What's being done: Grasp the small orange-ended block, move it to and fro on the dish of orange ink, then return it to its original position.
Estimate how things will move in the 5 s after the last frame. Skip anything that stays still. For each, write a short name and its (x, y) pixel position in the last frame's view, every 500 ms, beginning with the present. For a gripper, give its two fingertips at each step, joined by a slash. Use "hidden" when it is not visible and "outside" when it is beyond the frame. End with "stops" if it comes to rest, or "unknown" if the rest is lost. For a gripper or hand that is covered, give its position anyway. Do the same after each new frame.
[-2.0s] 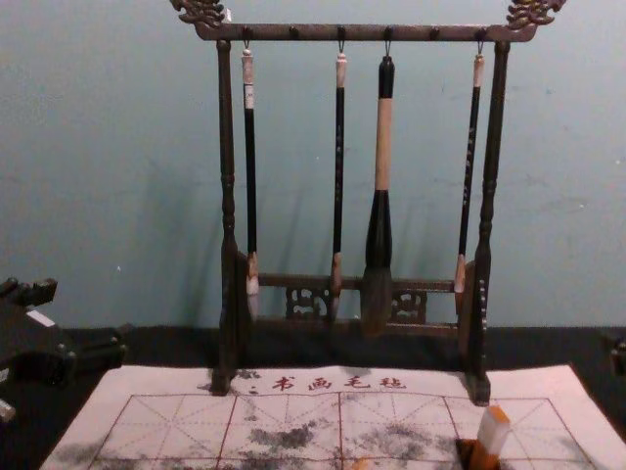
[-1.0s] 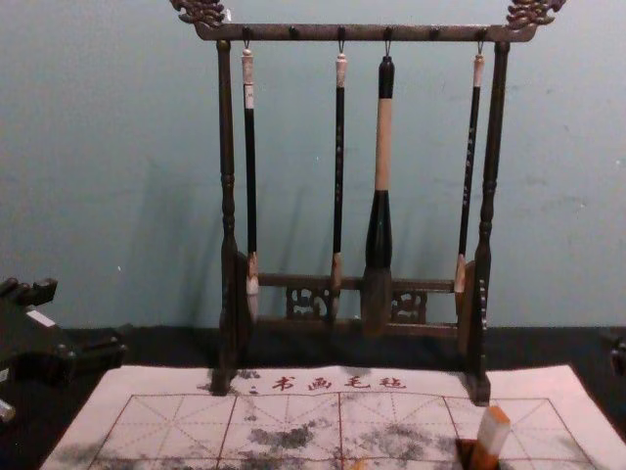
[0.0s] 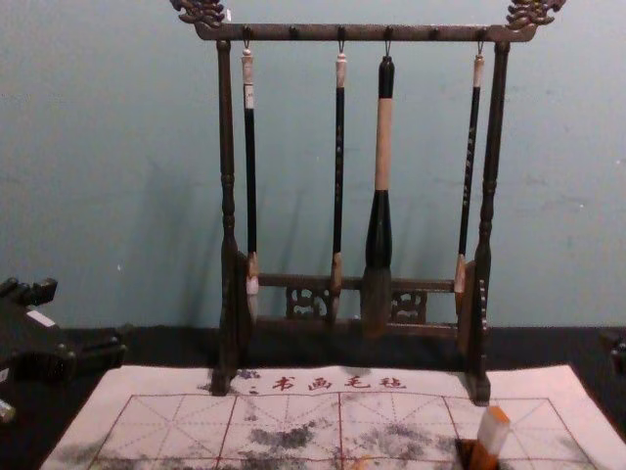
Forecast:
orange ink block with white wrap: (488, 445) (488, 445) (488, 445) (488, 445) (488, 445) (488, 445) (488, 445) (488, 445) (489, 443) (490, 430) (489, 363)
robot's right gripper: (609, 337)/outside (607, 379)/outside (578, 441)/outside (509, 428)/(575, 390) (471, 426)/(539, 396) (461, 428)/(529, 398) (465, 426)/(524, 400) (482, 418)/(510, 405) (496, 413)/(504, 409) (498, 402)/(506, 398) (515, 322)/(523, 319)

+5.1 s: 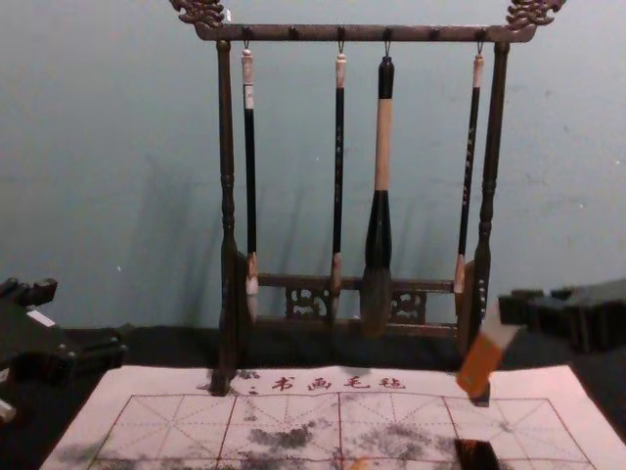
orange ink block with white wrap: (489, 347) (434, 379) (383, 413) (368, 431) (356, 446) (352, 456) (360, 460) (368, 465) (369, 468) (360, 468) (341, 468)
robot's right gripper: (511, 307)/(519, 304) (445, 320)/(451, 315) (396, 372)/(400, 365) (364, 405)/(369, 397) (351, 406)/(356, 398) (355, 423)/(360, 416) (364, 418)/(369, 410) (375, 428)/(380, 420) (380, 434)/(385, 425) (368, 446)/(372, 436) (350, 449)/(354, 440)

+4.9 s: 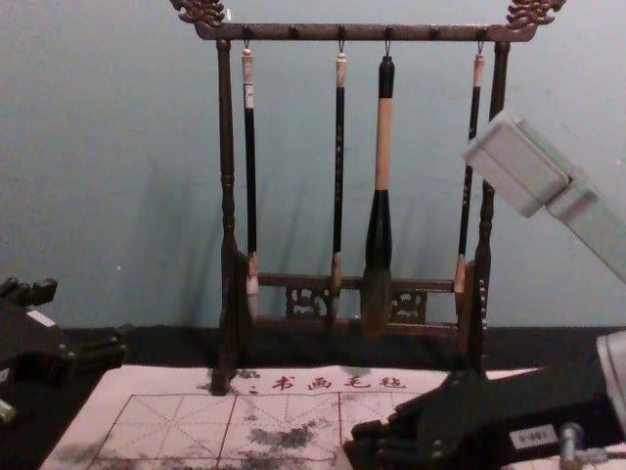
orange ink block with white wrap: (345, 468) (322, 468) (318, 468) (330, 455) (347, 457) (364, 463) (373, 468) (350, 468) (322, 468) (318, 468) (334, 460)
robot's right gripper: (354, 450)/(359, 440) (329, 442)/(334, 433) (324, 430)/(329, 422) (334, 414)/(340, 406) (353, 412)/(359, 405) (376, 423)/(381, 414) (380, 440)/(385, 431) (356, 453)/(361, 444) (328, 446)/(333, 437) (322, 431)/(327, 423) (338, 420)/(343, 412)

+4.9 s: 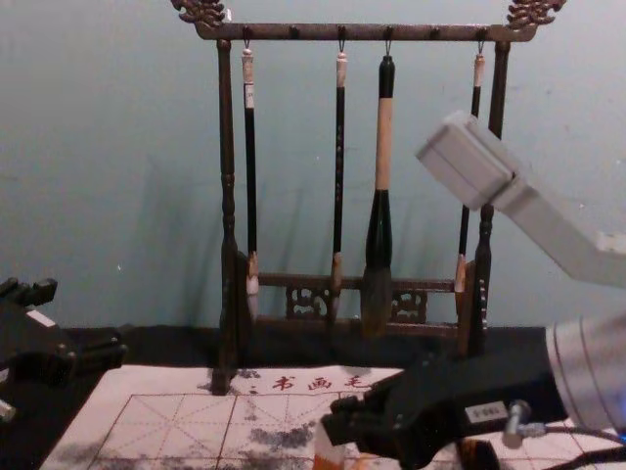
orange ink block with white wrap: (329, 461) (353, 453) (366, 462) (373, 468) (361, 468) (338, 468) (332, 467) (338, 462) (344, 456) (377, 421) (417, 377)
robot's right gripper: (332, 423)/(338, 415) (358, 417)/(363, 409) (374, 419)/(379, 411) (382, 439)/(387, 430) (369, 453)/(373, 443) (344, 455)/(349, 445) (327, 442)/(333, 433) (332, 433)/(337, 424) (347, 419)/(352, 412) (351, 415)/(356, 408) (388, 340)/(394, 334)

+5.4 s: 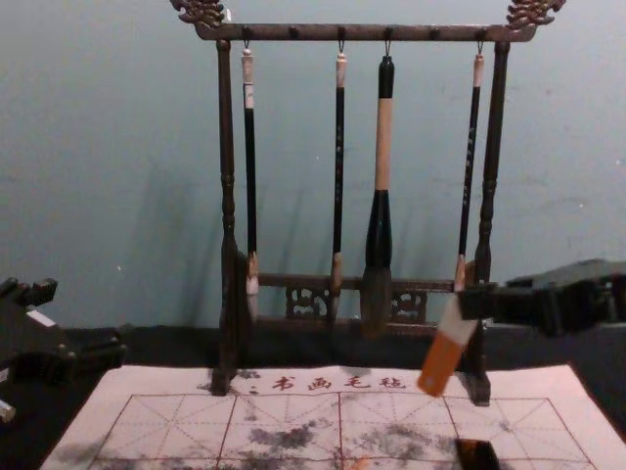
orange ink block with white wrap: (449, 343) (465, 368) (482, 392) (495, 414) (496, 425) (494, 441) (492, 454) (494, 455) (496, 456) stops
robot's right gripper: (471, 299)/(477, 296) (515, 334)/(522, 331) (515, 357)/(522, 354) (512, 368)/(519, 365) (512, 381)/(519, 377) (505, 408)/(512, 405) (500, 419)/(508, 416) (498, 419)/(508, 414) (479, 426)/(518, 407) (469, 432)/(530, 402) (505, 295)/(574, 269)

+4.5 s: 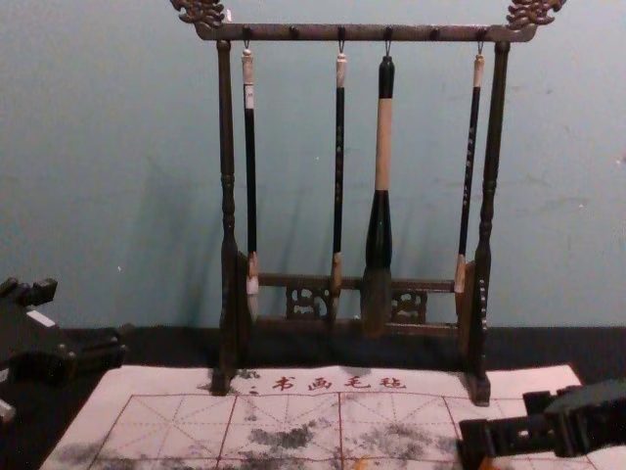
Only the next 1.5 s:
robot's right gripper: (469, 432)/(530, 402) (505, 295)/(574, 269) (556, 377)/outside (556, 376)/outside

